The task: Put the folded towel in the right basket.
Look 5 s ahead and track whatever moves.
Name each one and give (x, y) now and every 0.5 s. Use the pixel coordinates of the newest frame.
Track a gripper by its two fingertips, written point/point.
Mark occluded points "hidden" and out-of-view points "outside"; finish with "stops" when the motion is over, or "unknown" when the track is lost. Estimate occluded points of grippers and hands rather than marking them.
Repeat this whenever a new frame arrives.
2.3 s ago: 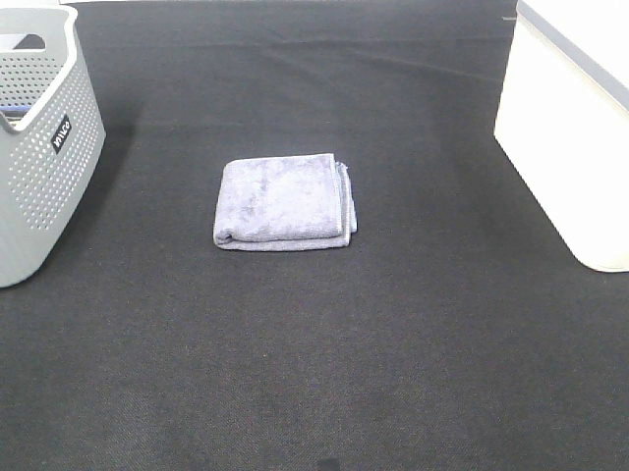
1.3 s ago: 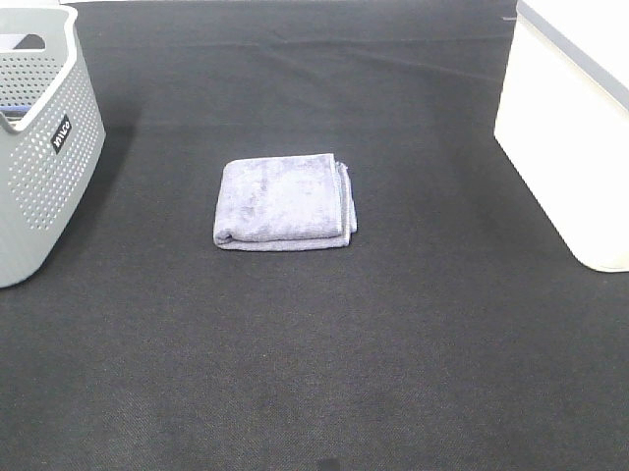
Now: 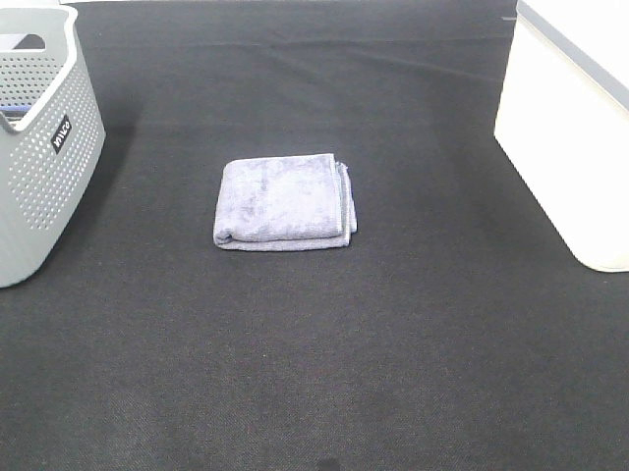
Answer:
black robot gripper: outside outside outside outside outside outside outside (391, 77)/(437, 93) (365, 129)/(406, 147) (334, 179)/(371, 196) (324, 195)/(358, 209)

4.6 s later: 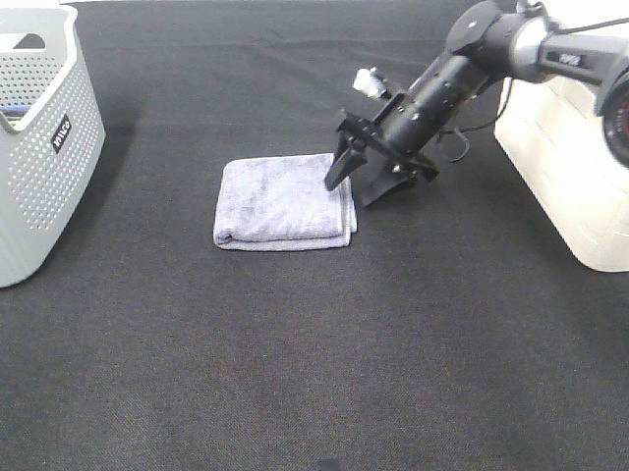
folded lavender towel: (285, 202) (285, 202) (286, 192) (288, 180) (290, 171) (301, 172) (311, 174) (317, 182) (309, 186) (310, 176) (356, 98)
black robot gripper: (328, 188)/(364, 205) (323, 197)/(357, 211) (320, 178)/(346, 187) (318, 157)/(335, 162) (316, 138)/(327, 140) (315, 130)/(344, 140) (316, 128)/(360, 143) (335, 157)/(381, 172) (317, 185)/(356, 192) (321, 173)/(341, 175) (359, 77)/(370, 79)

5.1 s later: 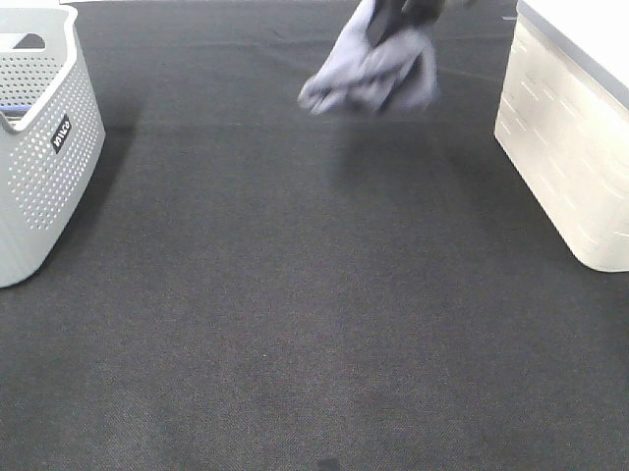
black robot gripper: (372, 42)/(382, 45) outside outside outside (585, 37)/(627, 47) outside outside outside outside outside outside

